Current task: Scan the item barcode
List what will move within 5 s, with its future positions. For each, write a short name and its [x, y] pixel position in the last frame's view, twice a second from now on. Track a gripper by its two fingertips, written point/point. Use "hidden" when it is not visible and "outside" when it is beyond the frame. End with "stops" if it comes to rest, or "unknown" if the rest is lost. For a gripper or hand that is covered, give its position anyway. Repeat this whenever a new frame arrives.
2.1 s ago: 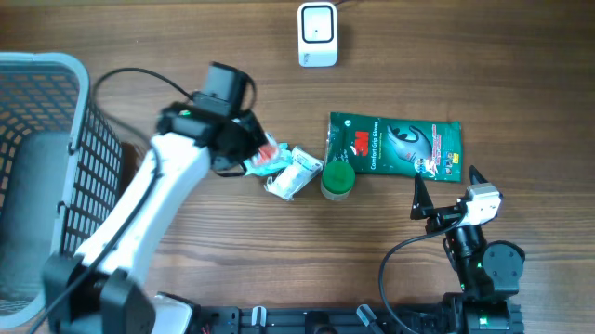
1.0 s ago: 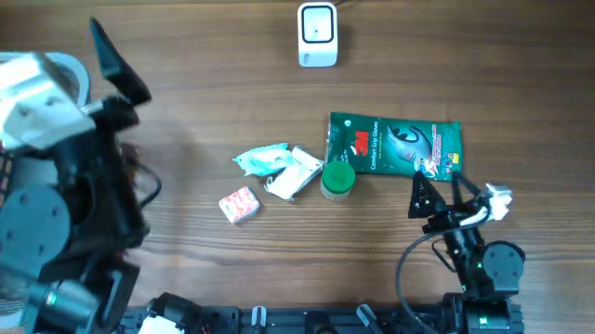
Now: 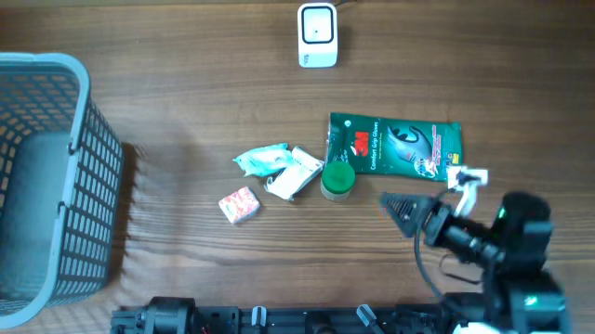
jar with green lid: [337, 181] [338, 182] [337, 190] [336, 198] [336, 197] [347, 228] [343, 217] [346, 221] [349, 228] [352, 230] [350, 219]
robot's left gripper: outside [107, 179]/[179, 186] [129, 176]/[192, 181] [128, 179]/[190, 181] [131, 181]/[192, 184] [133, 182]/[193, 185] [140, 191]/[198, 193] [156, 228]/[208, 229] stops
robot's right gripper: [382, 198]/[401, 204] [331, 175]/[372, 159] [318, 188]/[349, 168] [314, 169]/[362, 167] [318, 183]/[362, 194] [319, 207]/[362, 209] [316, 190]/[366, 184] [331, 226]/[378, 224] [324, 225]/[368, 213] [334, 241]/[376, 227] [328, 235]/[369, 223]

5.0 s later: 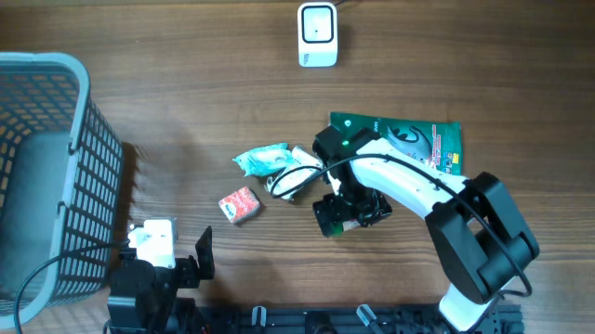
jar with green lid: [350, 219] [351, 224] [331, 213] [326, 188] [331, 101] [320, 20] [358, 26] [524, 79] [593, 134] stops
robot's right gripper: [328, 235]/[369, 223] [332, 237]/[367, 229] [298, 230]/[339, 238] [310, 198]/[347, 211] [309, 87]/[336, 95] [302, 17]/[335, 19] [319, 33]/[354, 37] [576, 69]/outside outside [568, 56]/[593, 108] [382, 141]/[424, 165]

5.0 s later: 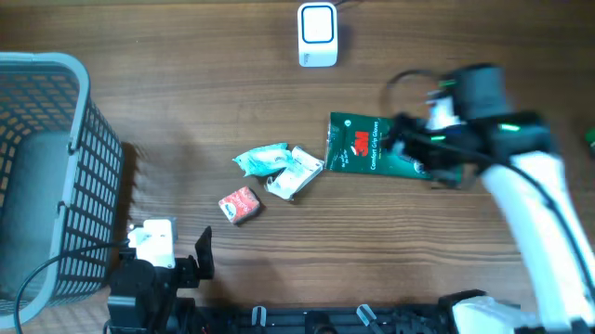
white pouch: [294, 173] [294, 173] [299, 179] [311, 190] [312, 192] [349, 135] [308, 110] [288, 76] [297, 28] [345, 41] [469, 92]
robot's right gripper: [382, 141]/[424, 165] [275, 190]/[305, 198] [297, 189]/[300, 190] [300, 186]/[344, 189] [305, 200]/[329, 200] [346, 152]/[362, 147] [312, 115]/[318, 103] [286, 95]/[301, 83] [283, 38]/[292, 40] [303, 51]/[311, 57] [527, 108]/[538, 125]

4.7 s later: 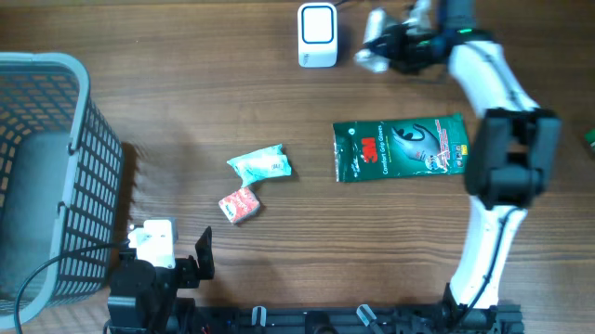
white pouch: [376, 41] [531, 127] [562, 144] stops
green 3M gloves package: [403, 148] [403, 148] [403, 148] [400, 144] [405, 155] [366, 135] [350, 139] [336, 142] [306, 91] [314, 68] [302, 63]
robot's right gripper: [367, 48]/[376, 57] [566, 125]/[588, 163] [438, 125]/[465, 161] [370, 137]/[385, 169] [393, 175]/[393, 176] [350, 158]/[351, 159] [331, 158]/[331, 157] [300, 144]/[300, 143] [296, 128]/[296, 127] [316, 95]/[317, 95] [284, 60]/[284, 61]

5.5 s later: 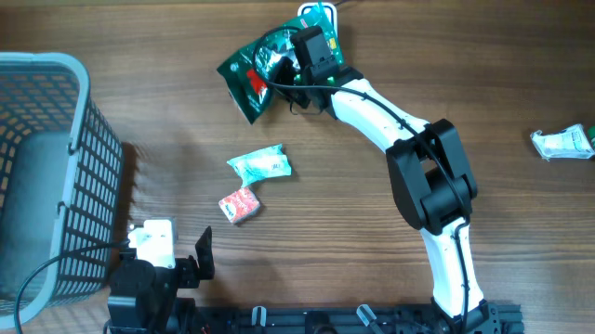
green 3M gloves package: [280, 61] [440, 69] [515, 90] [549, 102] stops
teal wipes packet: [260, 165] [260, 165] [260, 165] [260, 165] [260, 165] [261, 155] [341, 186] [372, 199] [363, 198] [359, 198] [362, 191]
robot's right gripper: [268, 83]/[268, 84] [422, 86]/[422, 87] [487, 90]/[513, 123] [242, 157]/[275, 135] [254, 155]/[283, 148] [271, 158]/[272, 158] [311, 158]/[349, 180] [344, 188]/[383, 194] [366, 200]/[366, 200] [361, 186]/[361, 186] [339, 174]/[339, 174]

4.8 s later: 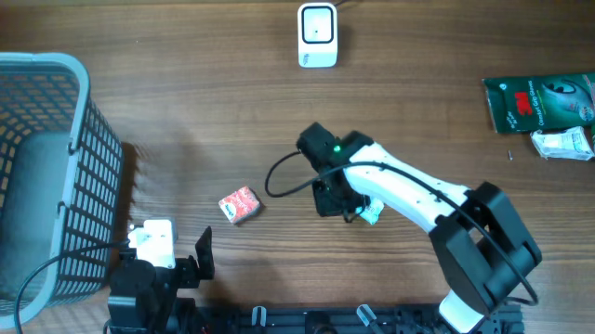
teal wipes packet: [359, 198] [365, 184] [359, 187] [361, 184] [363, 182] [374, 154] [352, 50] [325, 29] [314, 19] [371, 50] [525, 145]
robot's right gripper: [337, 211]/[337, 210] [333, 133]/[370, 143] [342, 191]/[343, 191] [362, 169]/[403, 191] [371, 174]/[379, 179] [388, 143]/[390, 143] [355, 41]/[359, 40] outside [284, 27]/[286, 26] [375, 14]/[378, 13] [538, 128]/[541, 130]

